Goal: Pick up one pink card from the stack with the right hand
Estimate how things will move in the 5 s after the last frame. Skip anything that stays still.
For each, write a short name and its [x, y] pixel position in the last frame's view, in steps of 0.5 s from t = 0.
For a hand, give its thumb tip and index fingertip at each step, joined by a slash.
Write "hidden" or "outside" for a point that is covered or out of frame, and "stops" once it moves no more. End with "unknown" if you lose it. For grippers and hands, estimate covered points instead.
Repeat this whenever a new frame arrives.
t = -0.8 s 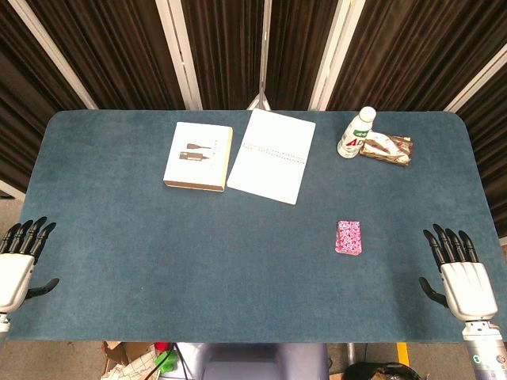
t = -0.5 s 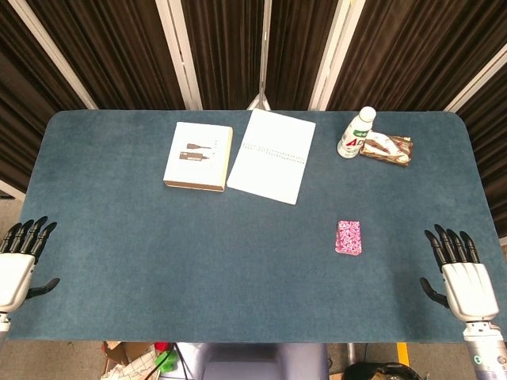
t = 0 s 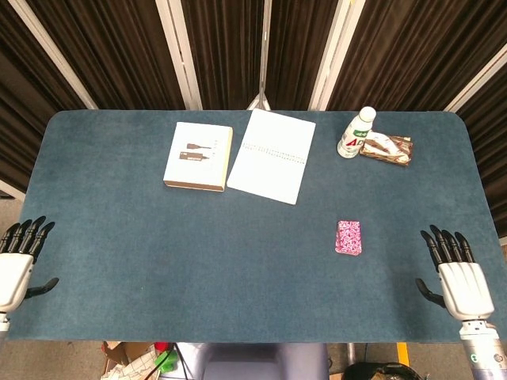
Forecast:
pink patterned card: [349, 237] [349, 237] [349, 237] [349, 237] [349, 237] [349, 237] [349, 237] [348, 237] [348, 236] [357, 231] [380, 231]
right robot hand: [417, 279]/[421, 231] [384, 268]/[382, 221] [356, 257]/[352, 215] [346, 252]/[343, 215] [346, 252]/[345, 215] [343, 250]/[341, 210] [348, 256]/[346, 215] [348, 256]/[347, 218] [349, 254]/[348, 219] [357, 248]/[357, 213] [380, 248]/[383, 210]

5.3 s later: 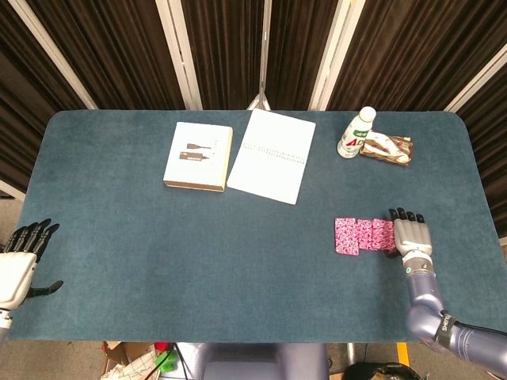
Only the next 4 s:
pink patterned card: [346, 236] [346, 236] [346, 236] [346, 236] [346, 236] [343, 236] [325, 237] [298, 244] [292, 245]
right robot hand: [386, 253]/[390, 210] [378, 253]/[380, 211] [354, 257]/[353, 215] [344, 256]/[342, 215] [346, 255]/[345, 217] [345, 253]/[344, 218] [328, 255]/[325, 219] [304, 262]/[299, 223] [300, 264]/[294, 220]

